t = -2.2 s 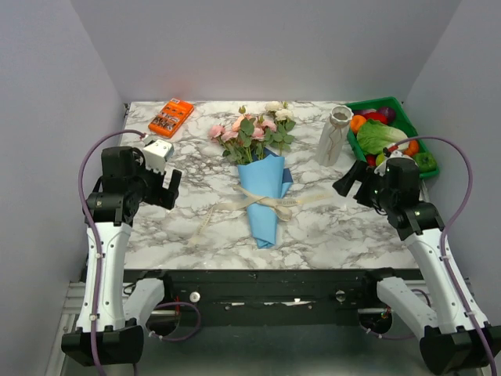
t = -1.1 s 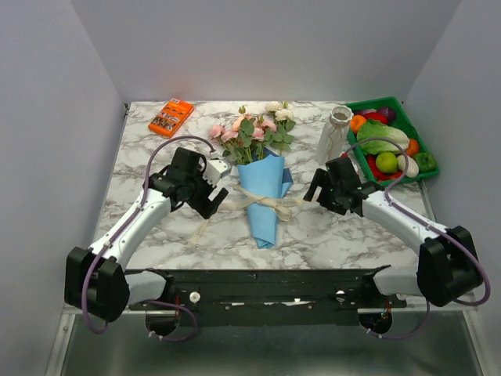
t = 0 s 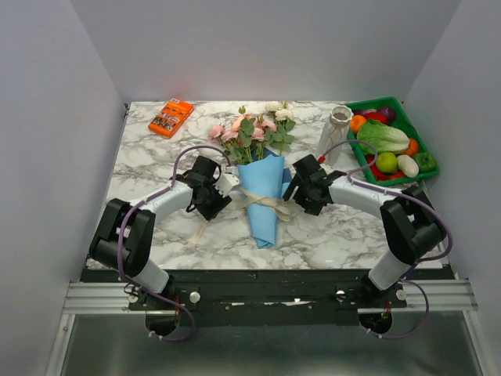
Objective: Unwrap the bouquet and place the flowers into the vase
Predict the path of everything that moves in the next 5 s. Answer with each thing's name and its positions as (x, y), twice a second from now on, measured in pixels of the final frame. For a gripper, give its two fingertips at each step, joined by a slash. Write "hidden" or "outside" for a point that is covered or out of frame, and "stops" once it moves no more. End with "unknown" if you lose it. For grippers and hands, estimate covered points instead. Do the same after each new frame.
robot's left gripper: (207, 205)/(216, 217) (209, 207)/(213, 214) (209, 205)/(213, 210) (206, 202)/(214, 211) (205, 203)/(216, 217) (212, 211)/(212, 211) (209, 200)/(209, 200) stops
robot's right gripper: (286, 199)/(304, 210) (283, 198)/(293, 206) (287, 208)/(287, 208) (302, 192)/(304, 193) (301, 208)/(314, 210) (293, 210)/(305, 210) (288, 201)/(301, 199) (290, 197)/(303, 195) (279, 203)/(297, 197) (275, 208)/(294, 201) (277, 215)/(296, 209)

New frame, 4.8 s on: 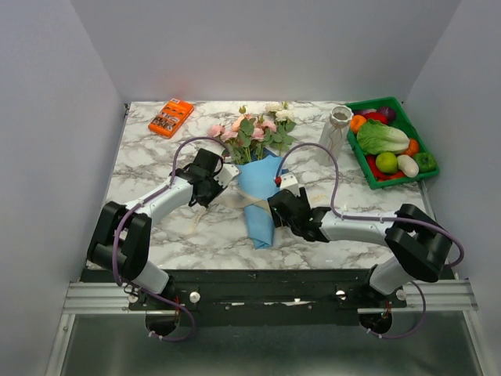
cream ribbon: (256, 203) (255, 203) (254, 202) (252, 201) (255, 197) (257, 197) (271, 197) (280, 200) (288, 203) (294, 204) (295, 204)
robot's left gripper: (208, 200)/(208, 200) (208, 200)/(209, 202) (207, 203)/(211, 207) (210, 204)/(210, 204) (208, 195)/(208, 195) (204, 192)/(215, 205) (202, 202)/(211, 215) (191, 206)/(191, 206) (129, 188)/(138, 193) (218, 166)/(232, 186) (236, 159)/(249, 176)
robot's right gripper: (277, 213)/(296, 207) (274, 215)/(292, 208) (268, 207)/(284, 200) (273, 204)/(273, 204) (284, 184)/(284, 184) (289, 183)/(289, 183) (319, 178)/(319, 178) (353, 189)/(353, 189) (346, 192)/(371, 202) (328, 180)/(356, 186) (299, 199)/(326, 196)

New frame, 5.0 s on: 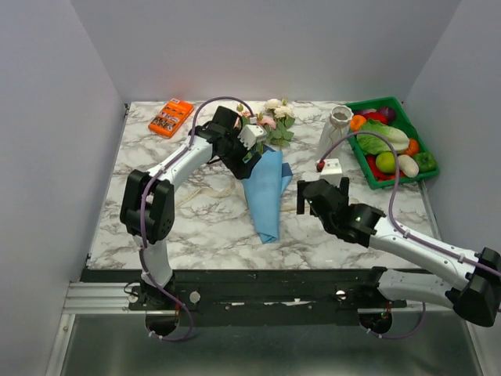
blue wrapping paper: (263, 190) (263, 190) (263, 190) (265, 188) (267, 185) (264, 181) stops
robot's left gripper: (235, 159)/(249, 177) (201, 162)/(219, 176) (185, 175)/(205, 189) (182, 176)/(202, 189) stops
robot's right gripper: (302, 197)/(329, 195) (271, 233)/(291, 215) (258, 237)/(273, 216) (260, 234)/(273, 215) (264, 221)/(267, 218) (266, 200)/(266, 200) (274, 210)/(300, 210) (277, 223)/(304, 225) (264, 222)/(291, 214) (265, 226)/(287, 211) (272, 220)/(289, 202)

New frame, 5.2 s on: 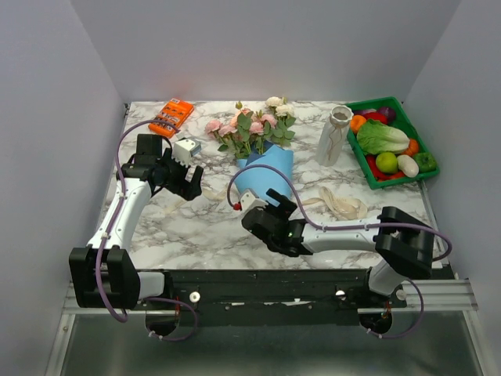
blue wrapping paper: (266, 177) (264, 185) (261, 192) (263, 193) (266, 191) (263, 193) (263, 195) (262, 197) (262, 197) (259, 196) (254, 194)
robot's left gripper: (181, 179)/(201, 192) (181, 180)/(201, 192) (186, 175)/(205, 188) (205, 171)/(222, 186) (233, 169)/(249, 179) (240, 173)/(254, 181) (230, 177)/(246, 186) (236, 171)/(252, 179) (242, 178)/(244, 179) (237, 166)/(237, 166) (217, 150)/(217, 150)
robot's right gripper: (266, 214)/(283, 196) (262, 184)/(283, 174) (303, 177)/(333, 182) (320, 181)/(345, 197) (347, 169)/(371, 186) (347, 160)/(373, 173) (346, 157)/(372, 169) (350, 158)/(375, 170) (348, 159)/(373, 170) (342, 157)/(367, 168) (340, 155)/(364, 165)

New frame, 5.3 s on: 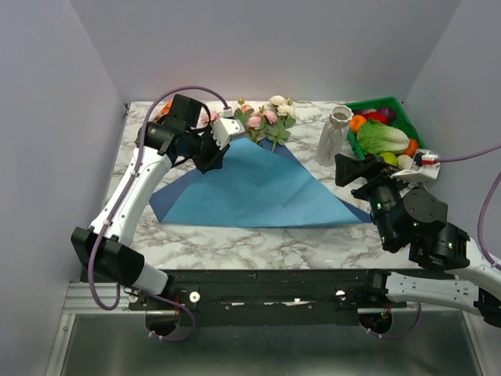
blue wrapping paper: (251, 193) (265, 207) (261, 220) (257, 233) stops
white rose stem: (276, 132) (276, 132) (276, 132) (276, 132) (276, 132) (276, 132) (276, 132) (276, 133) (272, 121) (328, 25) (387, 9)
robot's left gripper: (222, 165)/(222, 166) (233, 213)/(231, 227) (225, 181)/(227, 219) (197, 155)/(220, 175) (180, 181)/(203, 194) (178, 188)/(200, 203) (177, 186)/(198, 202) (176, 186)/(198, 201) (173, 187)/(196, 203) stops
robot's right gripper: (338, 153)/(363, 162) (314, 157)/(341, 164) (272, 189)/(297, 190) (268, 183)/(292, 185) (261, 164)/(279, 166) (259, 160)/(273, 162) (261, 169)/(273, 170) (265, 174)/(271, 175) (274, 163)/(274, 163) (327, 58)/(327, 58) (378, 36)/(378, 36)

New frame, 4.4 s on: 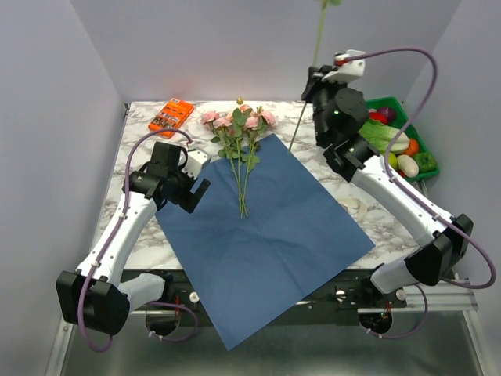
white rose stem: (319, 27) (387, 9) (385, 6) (378, 12) (375, 30) (380, 50) (394, 61) (407, 71) stops
robot's right gripper: (314, 67)/(314, 67) (375, 38)/(375, 38) (374, 38)/(374, 38) (368, 51)/(368, 51) (357, 80)/(357, 80) (350, 87)/(377, 91) (283, 109)/(315, 106) (272, 133)/(295, 134) (351, 156)/(351, 156) (403, 142)/(403, 142) (395, 109)/(395, 109)

